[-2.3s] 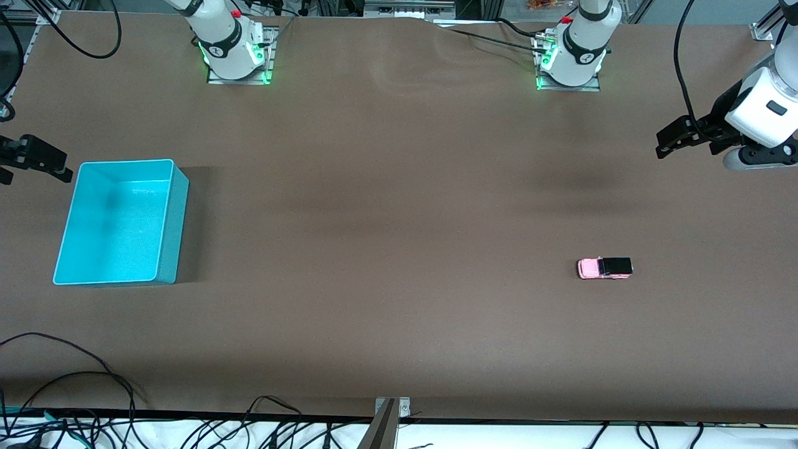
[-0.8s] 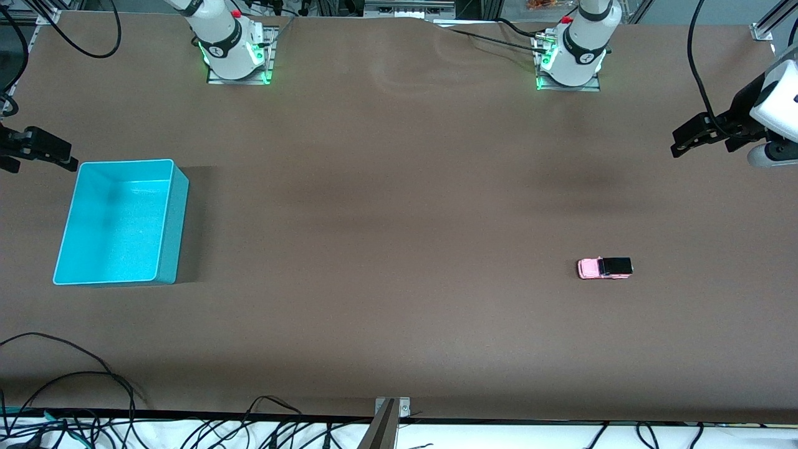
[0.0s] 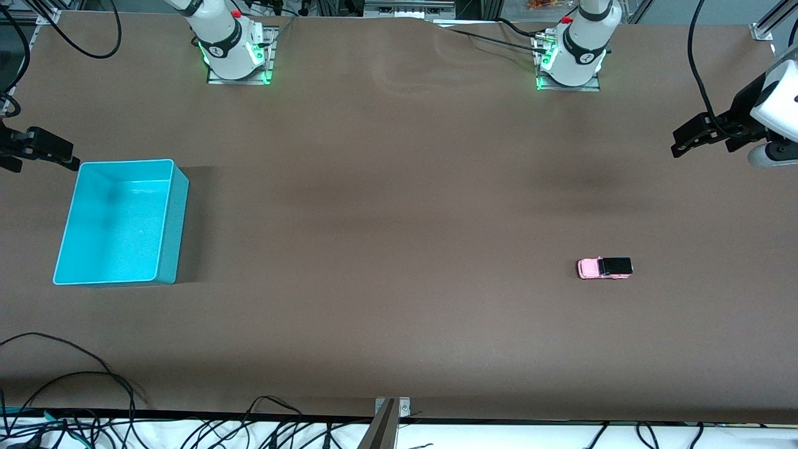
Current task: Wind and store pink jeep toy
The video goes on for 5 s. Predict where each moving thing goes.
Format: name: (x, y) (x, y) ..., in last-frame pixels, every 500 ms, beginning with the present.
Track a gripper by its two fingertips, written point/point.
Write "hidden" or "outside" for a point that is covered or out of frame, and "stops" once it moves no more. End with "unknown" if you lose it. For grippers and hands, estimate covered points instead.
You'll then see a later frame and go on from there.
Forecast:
robot's left gripper: (676, 151)/(725, 146) (676, 151)/(725, 146) (675, 151)/(725, 146) (675, 151)/(725, 146) (674, 153)/(723, 148) (667, 158)/(716, 153) (646, 182)/(691, 178) (630, 197)/(671, 193) (613, 207)/(651, 203) (600, 215)/(635, 216) (607, 219)/(637, 242)

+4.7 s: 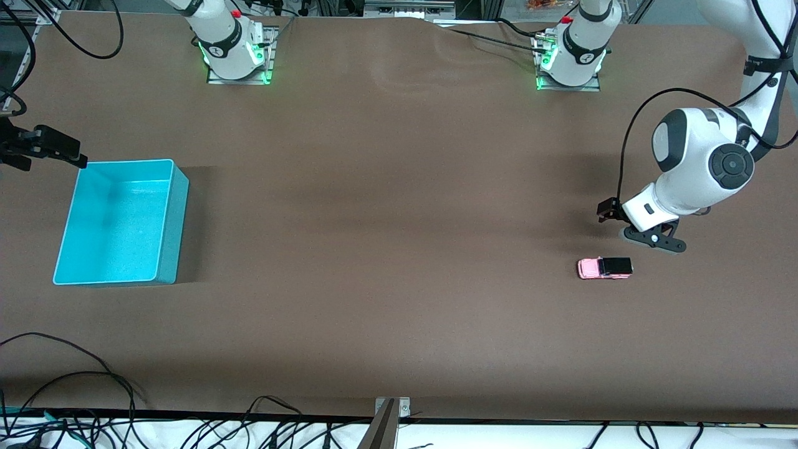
robot's left gripper: (602, 218)/(637, 228) (607, 224)/(632, 252) (605, 228)/(617, 259) (609, 239)/(618, 271) (610, 246)/(619, 278) (609, 251)/(617, 283) (608, 259)/(612, 276) stops

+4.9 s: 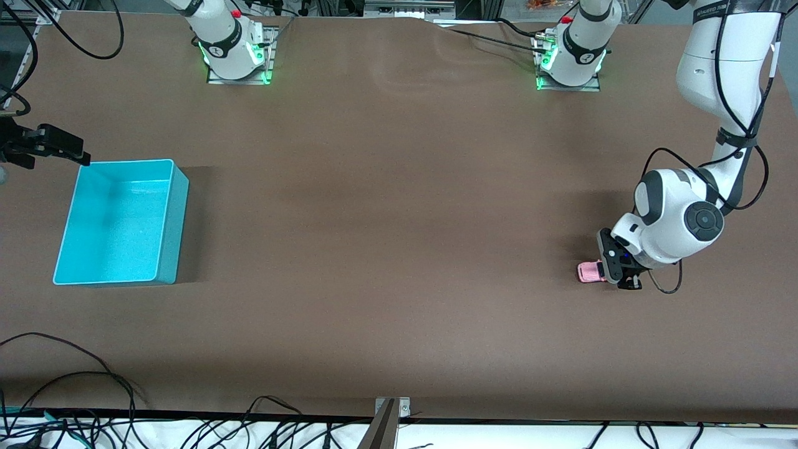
pink toy jeep with black roof: (605, 272) (617, 270) (629, 269) (642, 268) (667, 266) (680, 264) (662, 263) (644, 262) (600, 261) (529, 258) (442, 255)
robot's left gripper: (608, 263)/(612, 280) (613, 262)/(617, 280) (629, 262)/(632, 279) (647, 261)/(649, 278) (672, 259)/(675, 276) (684, 258)/(688, 274) (670, 252)/(676, 275) (685, 251)/(690, 285) (726, 253)/(737, 291) (732, 266)/(748, 306) (736, 245)/(774, 286)

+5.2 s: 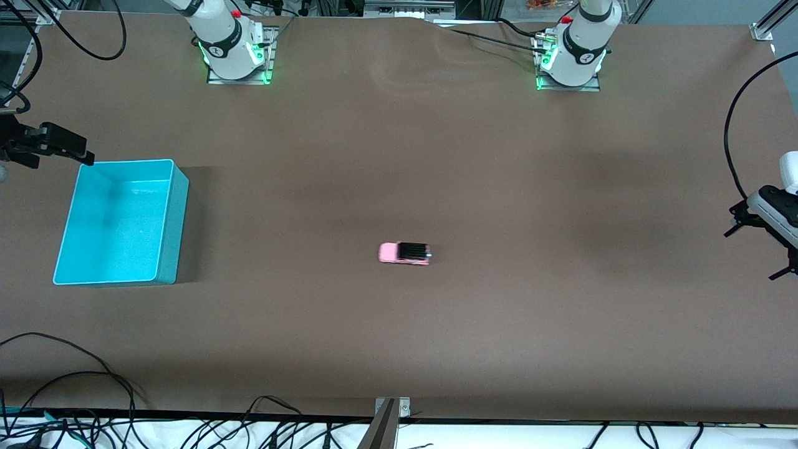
pink toy jeep with black roof: (405, 253) (317, 248) (254, 243) (213, 239) (204, 238) (204, 238) (204, 238) (204, 238) (205, 238) (206, 238) (184, 228)
robot's left gripper: (730, 236)/(772, 274) (718, 213)/(765, 244) (704, 180)/(756, 203) (696, 161)/(748, 177) (701, 139)/(755, 149) (693, 125)/(745, 128) (689, 114)/(742, 118) (687, 118)/(740, 122) (702, 119)/(755, 122) stops
robot's right gripper: (39, 162)/(90, 162) (51, 166)/(101, 166) (99, 188)/(143, 185) (148, 198)/(187, 184) (156, 213)/(186, 188) (174, 228)/(192, 197) (181, 241)/(196, 211) (190, 249)/(203, 219) (191, 250)/(203, 221) (199, 249)/(205, 233) (172, 239)/(178, 220)

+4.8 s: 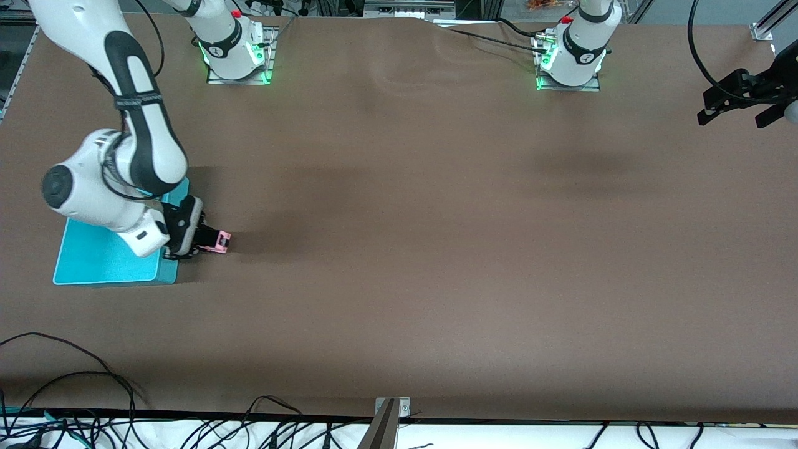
pink toy jeep with black roof: (206, 238) (151, 213) (136, 203) (135, 199) (141, 198) (145, 201) stops
robot's right gripper: (194, 248)/(200, 230) (140, 222)/(145, 202) (114, 208)/(118, 188) (126, 207)/(129, 189) (132, 202)/(134, 185) (136, 205)/(138, 188) (141, 208)/(144, 191) (137, 214)/(143, 187) (132, 215)/(141, 183) (142, 211)/(156, 177) (139, 200)/(166, 170)

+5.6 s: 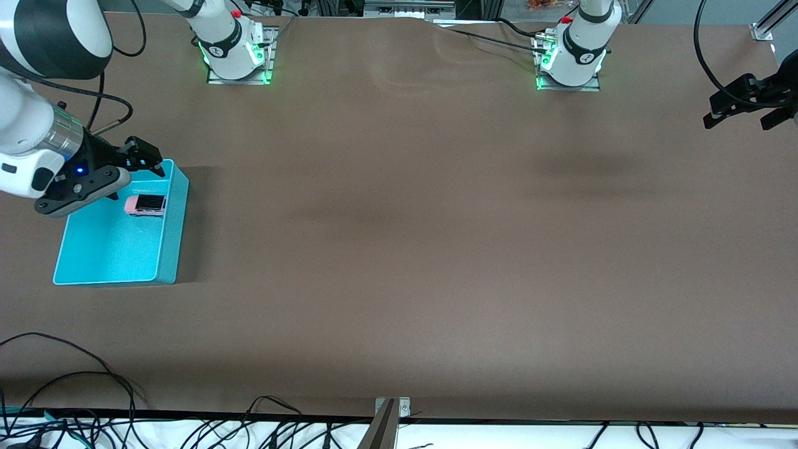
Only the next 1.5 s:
robot's right gripper: (113, 194)/(157, 176) (107, 186)/(157, 178) (85, 176)/(136, 173) (75, 163)/(126, 162)

